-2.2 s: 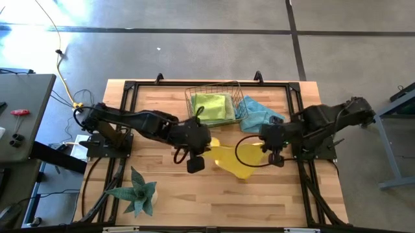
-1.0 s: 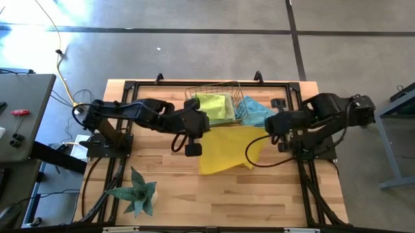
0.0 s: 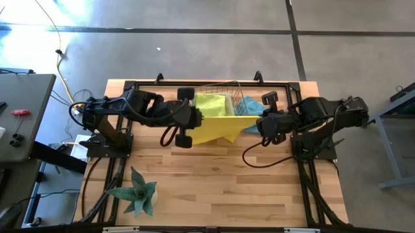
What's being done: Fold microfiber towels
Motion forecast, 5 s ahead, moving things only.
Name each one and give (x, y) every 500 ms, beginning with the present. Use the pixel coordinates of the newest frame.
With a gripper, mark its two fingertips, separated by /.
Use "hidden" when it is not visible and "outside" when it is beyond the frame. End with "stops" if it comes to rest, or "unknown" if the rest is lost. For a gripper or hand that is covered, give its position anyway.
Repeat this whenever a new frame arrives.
yellow microfiber towel: (222, 129) (228, 123) (224, 123) (225, 120) (228, 135) (228, 164) (228, 173) (228, 171) (228, 168) stops
robot's left gripper: (203, 118)/(203, 118) (201, 103)/(201, 103) (202, 111)/(202, 111) (200, 96)/(200, 96) (203, 144)/(203, 144) (212, 191)/(212, 191) (206, 206)/(206, 206) (208, 185)/(208, 185) (211, 167)/(211, 167) (208, 158)/(208, 158) (207, 152)/(207, 153)
robot's right gripper: (259, 116)/(259, 116) (263, 101)/(263, 101) (263, 113)/(263, 113) (262, 99)/(262, 99) (263, 138)/(263, 138) (261, 182)/(261, 182) (260, 201)/(260, 201) (258, 183)/(258, 183) (254, 163)/(254, 163) (255, 157)/(255, 157) (252, 153)/(252, 149)

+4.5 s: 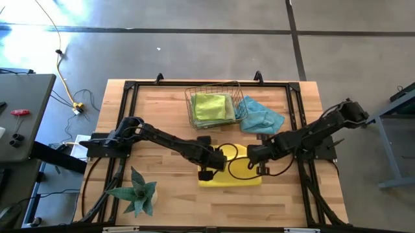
yellow microfiber towel: (229, 166) (229, 166) (228, 165) (227, 164) (227, 163) (228, 163) (229, 165) (231, 166) (232, 166) (233, 166) (238, 167)
robot's left gripper: (208, 158)/(208, 158) (207, 152)/(207, 153) (206, 148)/(206, 149) (199, 138)/(200, 142) (198, 153)/(198, 157) (202, 167)/(202, 172) (207, 176)/(207, 180) stops
robot's right gripper: (255, 157)/(255, 157) (252, 153)/(252, 149) (248, 153)/(249, 148) (246, 156)/(248, 151) (248, 165)/(251, 161) (259, 174)/(263, 170) (254, 174)/(258, 172) (259, 169)/(263, 167) (252, 163)/(257, 162) (254, 162)/(254, 162) (260, 165)/(260, 165)

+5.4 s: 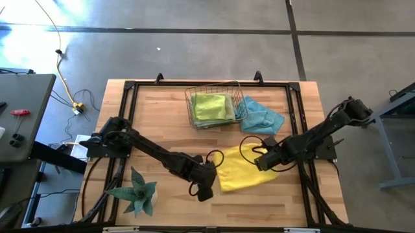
yellow microfiber towel: (245, 167) (236, 168) (231, 168) stops
robot's left gripper: (208, 179)/(210, 183) (204, 189)/(205, 193) (200, 195)/(201, 200) stops
robot's right gripper: (267, 160)/(267, 160) (241, 163)/(241, 163) (225, 171)/(225, 171) (220, 169)/(223, 167) (225, 162)/(231, 157) (240, 159)/(245, 156) (234, 162)/(239, 159) (222, 186)/(225, 182) (222, 177)/(226, 173) (224, 181)/(228, 177) (220, 181)/(223, 177)

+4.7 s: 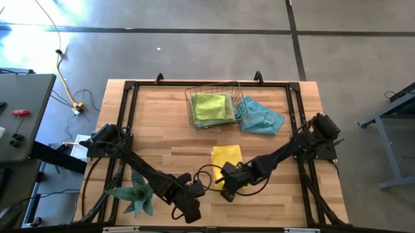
yellow microfiber towel: (228, 168) (228, 168) (228, 168) (226, 168) (223, 170) stops
robot's left gripper: (198, 198)/(199, 202) (202, 190)/(203, 194) (222, 169)/(221, 173) (219, 162)/(219, 166) (217, 181)/(217, 185) (219, 180)/(219, 184) (214, 172)/(214, 176) (217, 185)/(218, 190) (216, 182)/(216, 186) (214, 170)/(215, 174) (209, 171)/(209, 175)
robot's right gripper: (223, 188)/(225, 183) (225, 177)/(229, 174) (234, 180)/(239, 178) (238, 179)/(243, 176) (236, 162)/(240, 157) (242, 163)/(246, 159) (237, 180)/(242, 177) (243, 183)/(248, 180) (230, 181)/(235, 178) (239, 182)/(243, 179) (242, 182)/(247, 180)

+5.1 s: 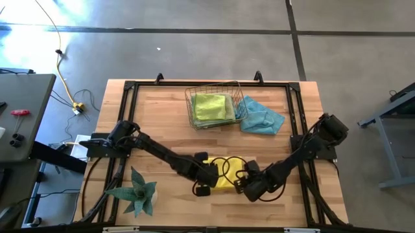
yellow microfiber towel: (222, 173) (222, 175) (222, 177) (222, 179) (222, 179) (222, 179) (222, 179) (220, 180) (215, 161) (210, 136) (204, 113)
robot's left gripper: (209, 173)/(209, 177) (206, 176)/(206, 180) (207, 182)/(207, 186) (207, 182)/(208, 186) (207, 182)/(208, 186) (208, 182)/(209, 186) (209, 182)/(210, 186) (212, 182)/(214, 186) (216, 158)/(217, 163) (207, 127)/(209, 132) (205, 121)/(208, 125)
robot's right gripper: (240, 182)/(245, 181) (236, 188)/(242, 185) (235, 188)/(241, 185) (235, 185)/(242, 181) (233, 179)/(240, 175) (231, 180)/(238, 176) (233, 179)/(236, 177) (229, 180)/(230, 180) (223, 159)/(223, 159) (213, 131)/(213, 131) (202, 103)/(202, 103)

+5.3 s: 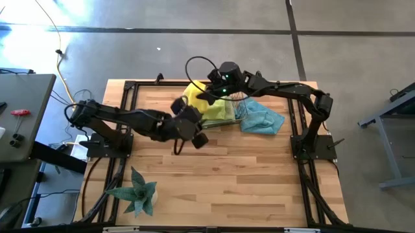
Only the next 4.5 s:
yellow microfiber towel: (198, 100) (207, 103) (209, 104) (210, 104) stops
blue microfiber towel: (260, 117) (260, 117) (260, 117) (260, 118) (259, 119) (259, 120) (255, 147) (253, 158) (252, 160) (246, 173)
robot's left gripper: (204, 115)/(207, 119) (197, 104)/(200, 108) (197, 103)/(200, 107) (195, 100)/(198, 104) (194, 94)/(197, 98) (195, 94)/(198, 98) (197, 99)/(200, 102) (206, 115)/(208, 119) (206, 156)/(207, 161) (203, 174)/(204, 179)
robot's right gripper: (196, 97)/(196, 97) (220, 102)/(220, 102) (222, 104)/(223, 103) (241, 97)/(245, 92) (252, 117)/(256, 113) (255, 131)/(258, 128) (251, 154)/(253, 151) (245, 176)/(244, 171) (245, 155)/(247, 151) (244, 168)/(247, 164)

